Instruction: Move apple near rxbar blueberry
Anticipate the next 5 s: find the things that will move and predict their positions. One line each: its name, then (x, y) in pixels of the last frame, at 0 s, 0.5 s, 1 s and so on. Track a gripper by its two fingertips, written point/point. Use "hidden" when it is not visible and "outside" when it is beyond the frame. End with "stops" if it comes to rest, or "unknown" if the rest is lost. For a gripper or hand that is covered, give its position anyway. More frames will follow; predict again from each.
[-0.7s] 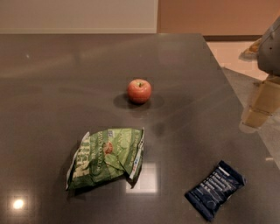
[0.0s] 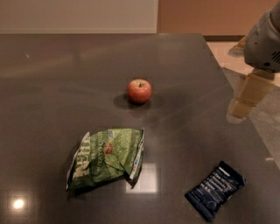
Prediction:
red apple: (140, 91) (140, 91) (140, 91) (140, 91) (140, 91) (141, 92) (147, 92) (152, 93) (167, 98) (183, 108) (191, 121)
robot gripper: (233, 120)/(230, 53) (204, 111)/(205, 51) (175, 101)/(179, 50) (151, 97)/(157, 53) (142, 102)/(146, 64) (139, 104)/(142, 72) (145, 103)/(147, 75) (151, 102)/(151, 78) (166, 108)/(166, 85) (182, 119)/(182, 94) (191, 133)/(191, 106)

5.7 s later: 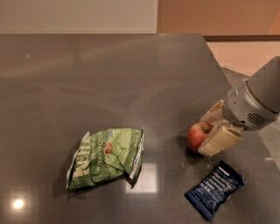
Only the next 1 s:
red apple: (203, 138) (203, 143) (204, 148)
robot gripper: (203, 152)/(202, 123) (205, 158)/(203, 120) (207, 164)/(205, 117)

